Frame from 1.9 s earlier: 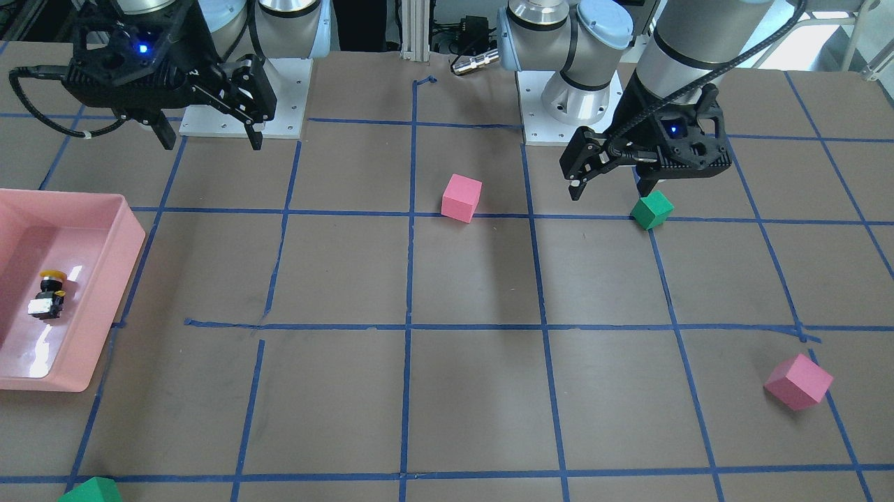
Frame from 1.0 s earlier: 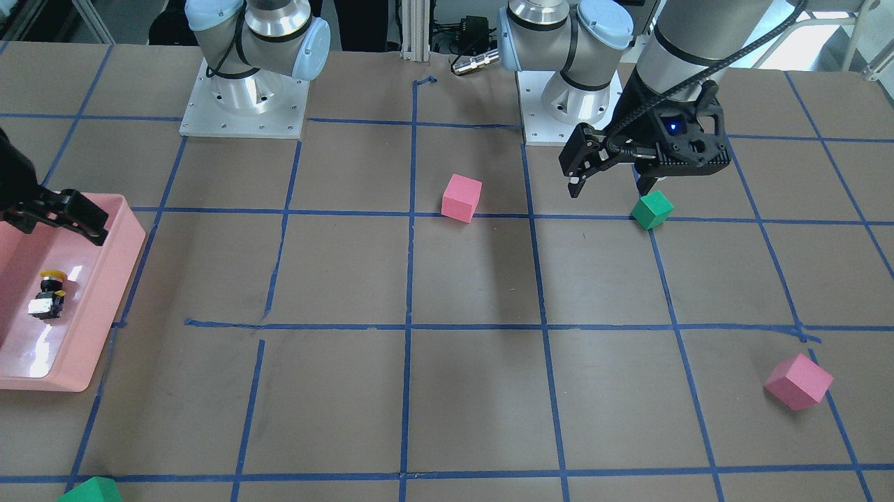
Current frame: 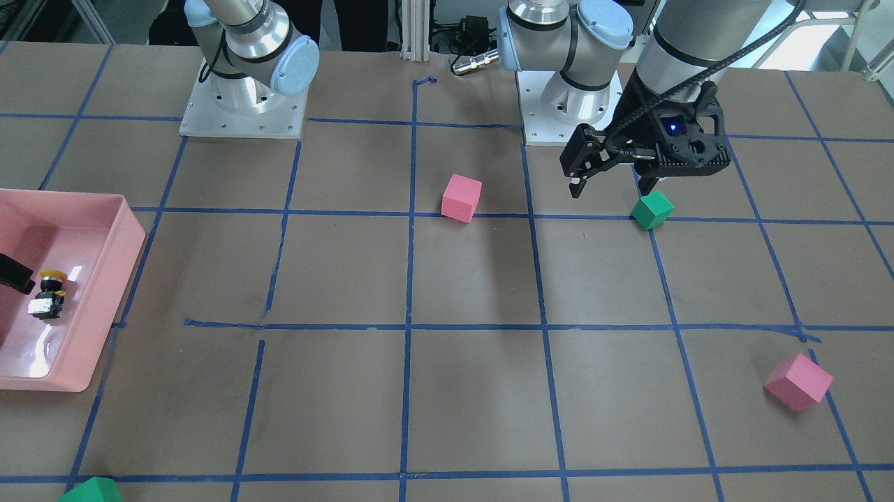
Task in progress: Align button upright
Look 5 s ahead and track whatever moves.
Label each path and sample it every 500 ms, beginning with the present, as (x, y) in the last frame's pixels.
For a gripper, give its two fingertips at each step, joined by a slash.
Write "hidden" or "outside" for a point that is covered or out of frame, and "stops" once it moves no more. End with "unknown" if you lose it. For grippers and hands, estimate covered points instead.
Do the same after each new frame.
yellow-capped push button: (49, 294) (49, 294) (49, 294) (49, 294) (49, 294) (49, 294) (49, 294) (49, 294) (42, 295) (22, 295) hidden
robot's right gripper: (29, 289)/outside (40, 285)/outside (42, 284)/outside (52, 292)/outside (63, 298)/(10, 300) (67, 298)/(15, 301) (73, 299)/(22, 303) (80, 301)/(31, 304) (74, 300)/(44, 302) (53, 302)/(28, 303) outside

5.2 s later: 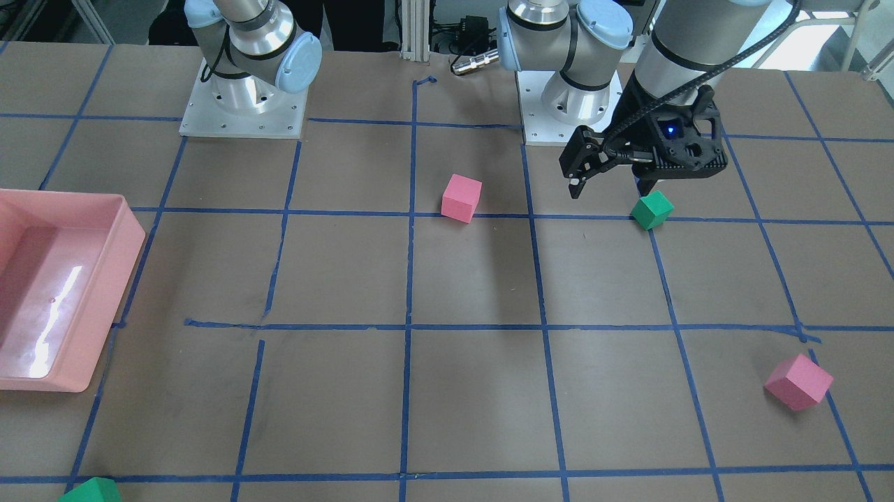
yellow-capped push button: hidden (137, 328) hidden hidden hidden hidden hidden hidden (408, 319) stops
robot's right gripper: outside (98, 317)/(65, 318) (271, 338)/(242, 337) (385, 332)/(361, 332) (409, 325)/(386, 325) (424, 320)/(401, 320) (425, 319)/(402, 319) (437, 312)/(388, 312) (435, 308)/(385, 309) (394, 301)/(337, 300) (281, 228)/(214, 227)

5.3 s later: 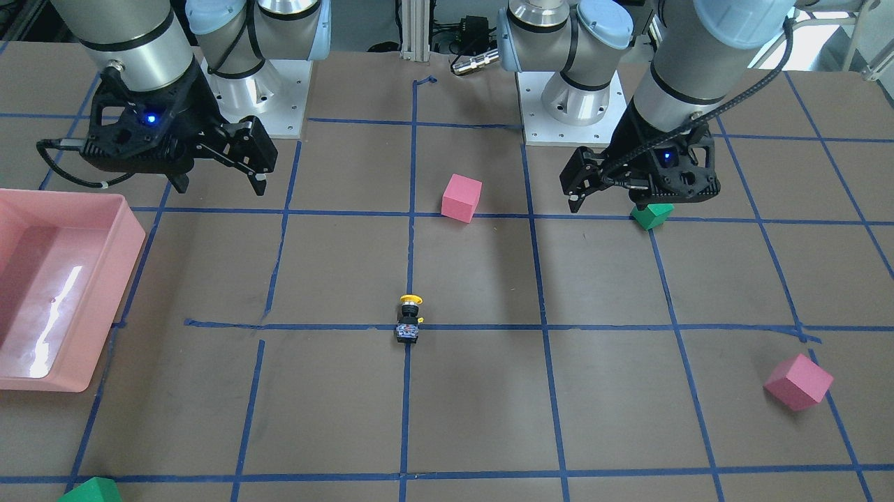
yellow-capped push button: (408, 319) (408, 319) (408, 319) (408, 319) (408, 319) (408, 319) (408, 319) (407, 315) (405, 310) (403, 304) (406, 297)
robot's left gripper: (635, 206)/(574, 209) (594, 237)/(535, 237) (526, 265)/(471, 259) (479, 283)/(427, 279) (455, 301)/(405, 296) (443, 307)/(395, 302) (435, 307)/(392, 303) (418, 305)/(392, 302) (413, 303)/(392, 303) (397, 285)/(377, 291) (406, 283)/(388, 291)
robot's right gripper: (260, 190)/(190, 188) (252, 179)/(180, 176) (253, 183)/(181, 181) (256, 184)/(184, 182) (255, 188)/(184, 186) (253, 190)/(181, 187) (253, 192)/(181, 190) (250, 192)/(178, 189) (244, 198)/(172, 194) stops

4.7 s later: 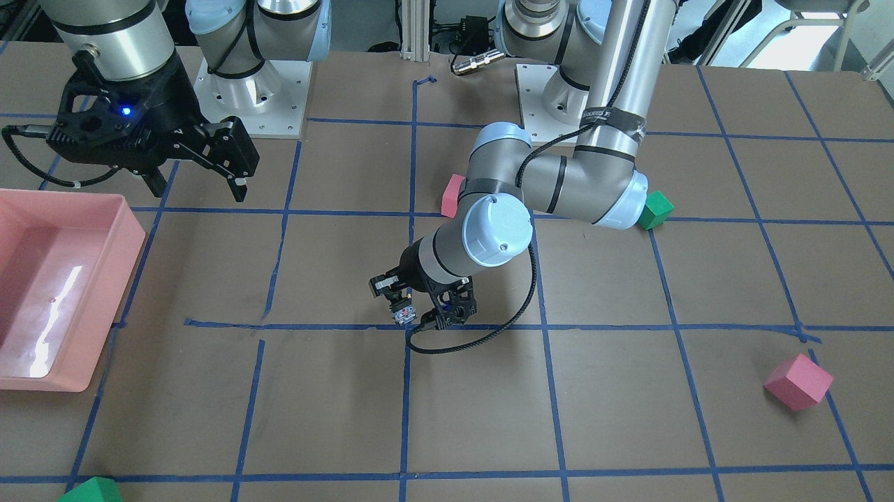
yellow-capped push button: (402, 303) (408, 294) (414, 286) (412, 284) (411, 283) (409, 284) (407, 286) (408, 289) stops
robot's left gripper: (395, 282)/(376, 290) (414, 282)/(395, 289) (411, 267)/(395, 278) (399, 262)/(387, 278) (402, 267)/(394, 285) (398, 267)/(390, 284) (397, 269)/(390, 287) (398, 270)/(390, 289) (409, 268)/(396, 302) (467, 288)/(448, 333) (591, 289)/(546, 311)

